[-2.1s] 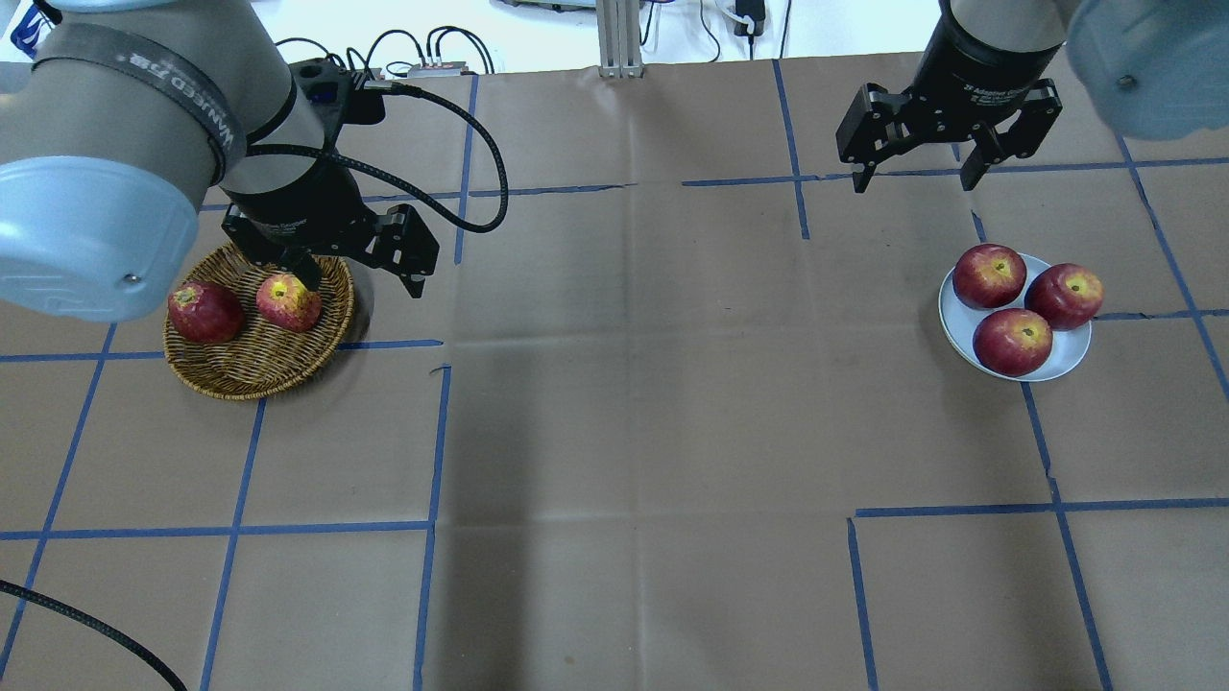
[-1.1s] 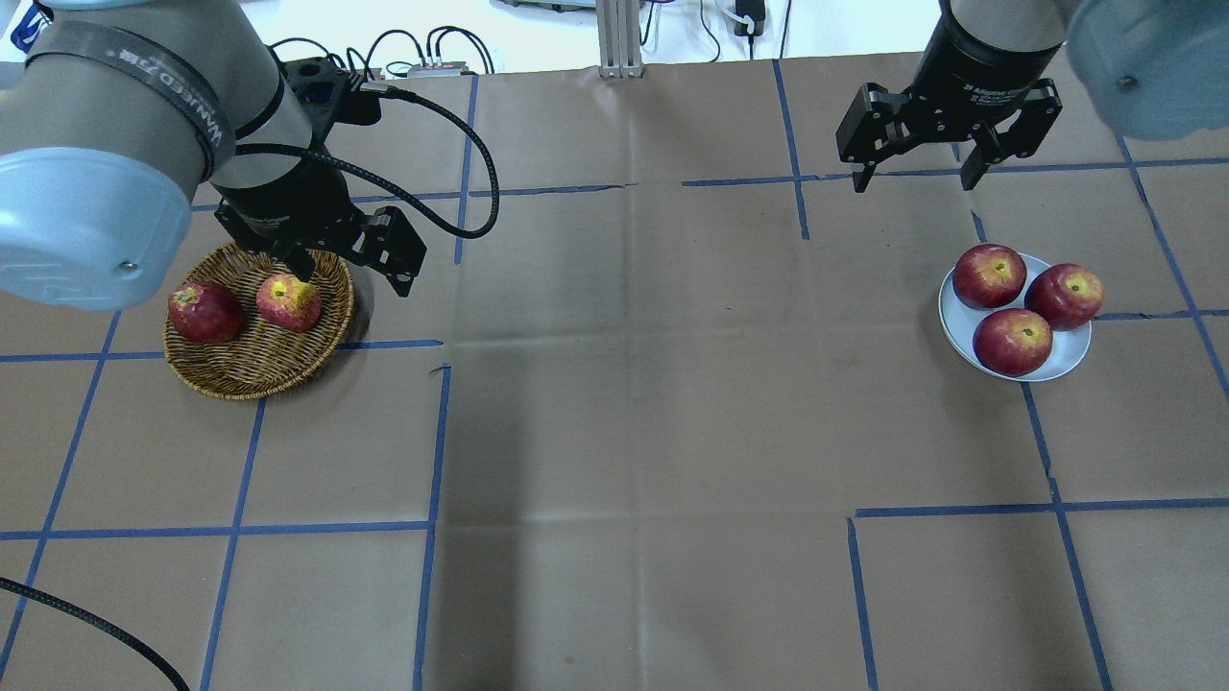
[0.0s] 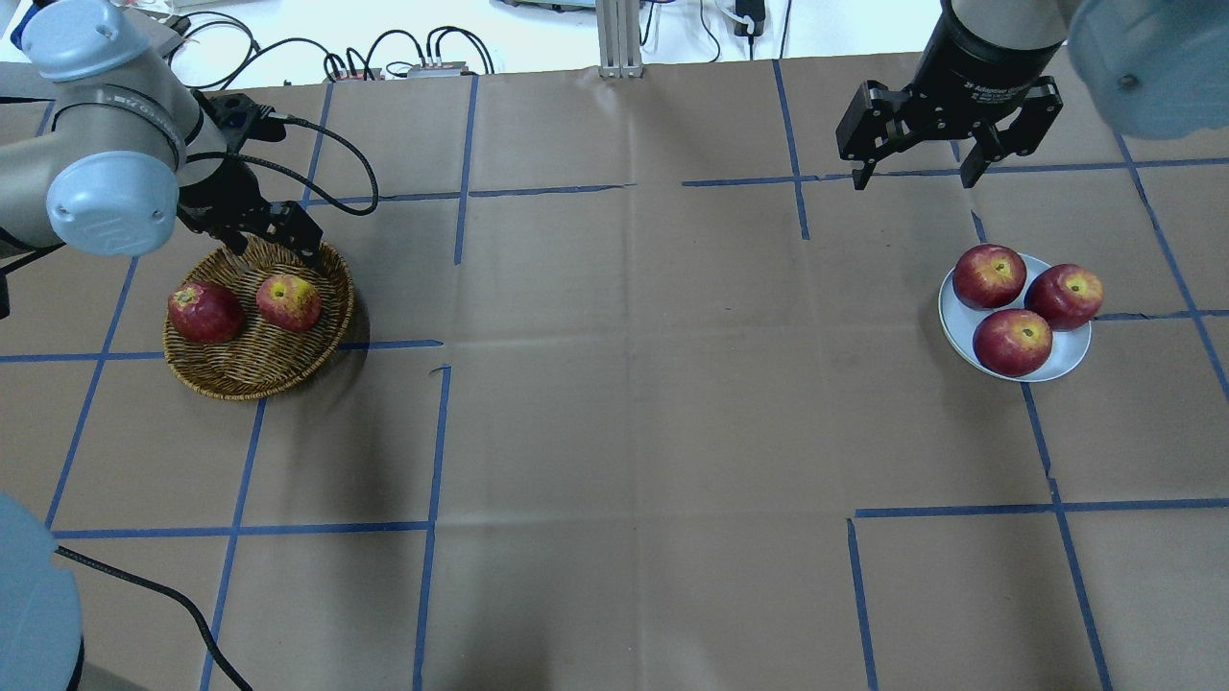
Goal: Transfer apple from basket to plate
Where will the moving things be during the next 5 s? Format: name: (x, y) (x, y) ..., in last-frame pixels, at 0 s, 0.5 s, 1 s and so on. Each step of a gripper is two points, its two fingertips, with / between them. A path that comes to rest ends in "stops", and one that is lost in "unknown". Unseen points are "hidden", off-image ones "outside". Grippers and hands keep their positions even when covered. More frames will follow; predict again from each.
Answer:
red-yellow apple: (288, 301) (287, 302) (287, 303) (283, 299) (305, 276) (409, 270) (568, 302) (613, 313) stops
robot's left gripper: (246, 250)/(312, 261) (267, 268)/(326, 279) (272, 287)/(330, 298) (268, 309)/(311, 316) (268, 279)/(304, 284) (390, 270)/(429, 272) (554, 310)/(593, 311) (594, 322)/(631, 324) (590, 317)/(645, 320) (531, 272)/(609, 274) (362, 247)/(452, 260)

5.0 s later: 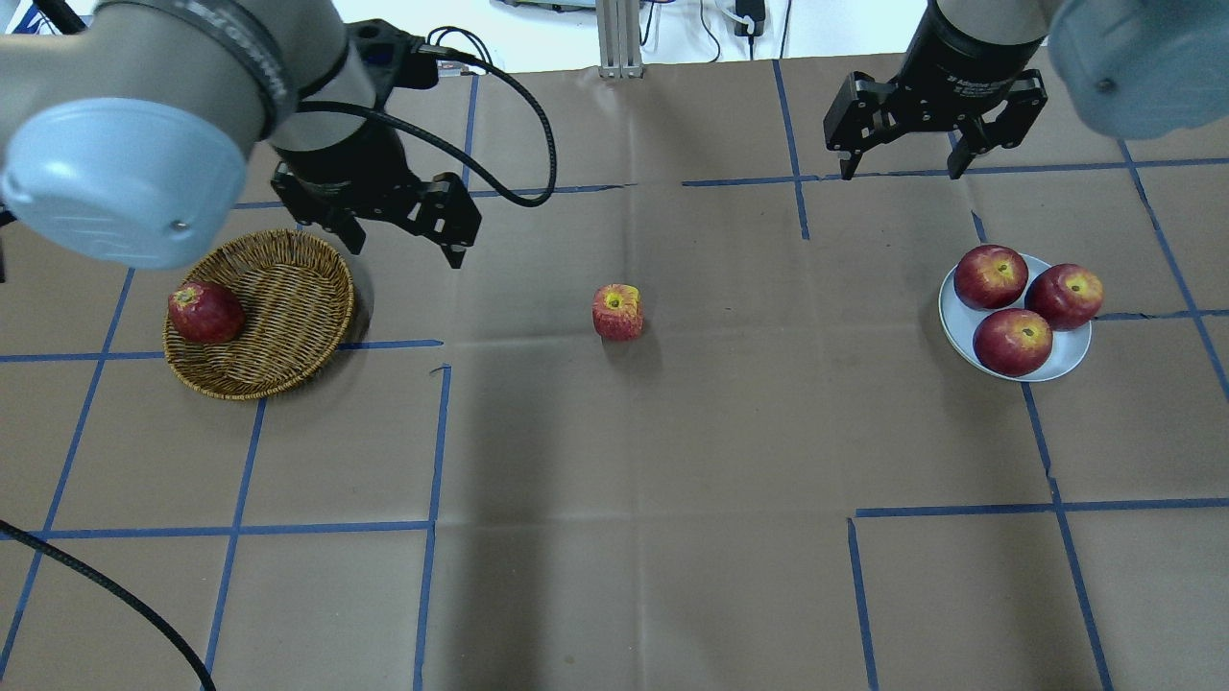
red-yellow apple: (618, 313) (618, 313) (618, 313) (618, 313) (620, 313) (637, 297) (722, 241) (941, 206) (1073, 226) (1062, 275) (1056, 281)
robot's left gripper: (365, 247)/(455, 259) (301, 253)/(392, 270) (296, 251)/(387, 268) (299, 255)/(389, 272) (302, 271)/(390, 288) stops
robot's right gripper: (845, 170)/(943, 170) (704, 194)/(790, 197) (604, 251)/(677, 256) (594, 293)/(660, 297) (597, 314)/(662, 318) (610, 305)/(650, 308) (691, 242)/(734, 244) (924, 205)/(973, 200) (1047, 238)/(1092, 232) (1032, 285)/(1072, 278) (1024, 293)/(1063, 286)

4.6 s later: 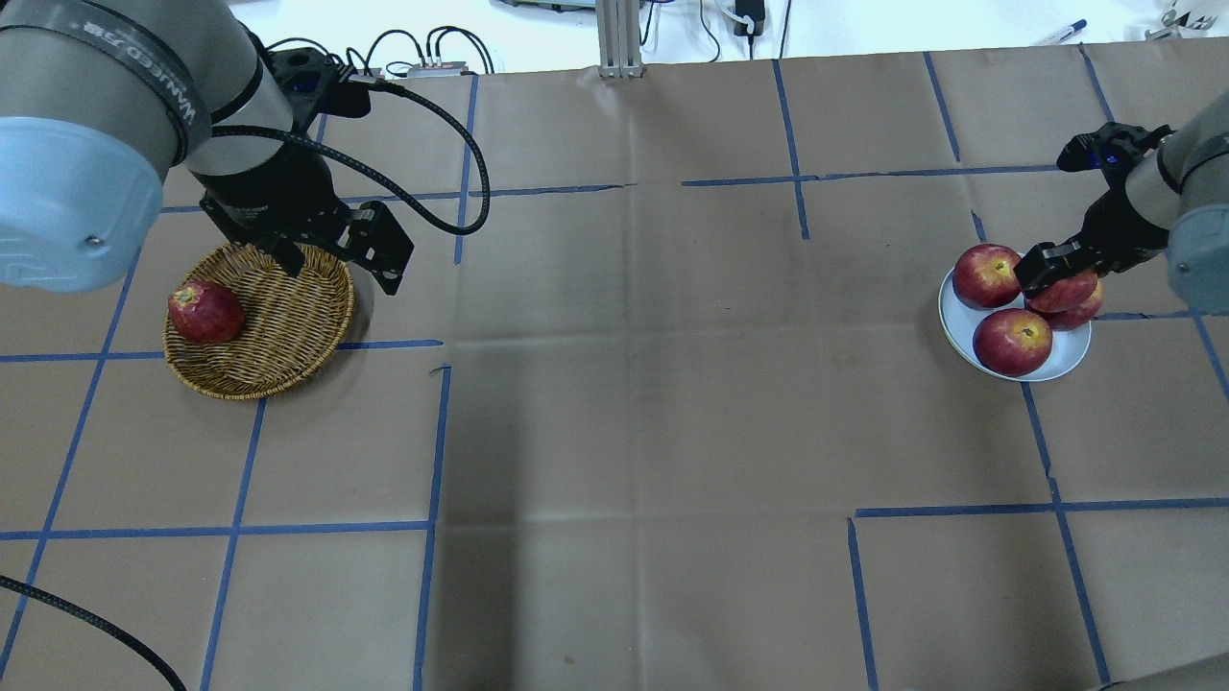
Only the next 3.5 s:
robot's right gripper: (1029, 288)/(1069, 281) (1024, 292)/(1063, 285) (1022, 282)/(1084, 271) (1042, 233)/(1118, 220) (1005, 181)/(1094, 176) (886, 198)/(985, 205) (866, 210)/(966, 213) (866, 208)/(967, 211)

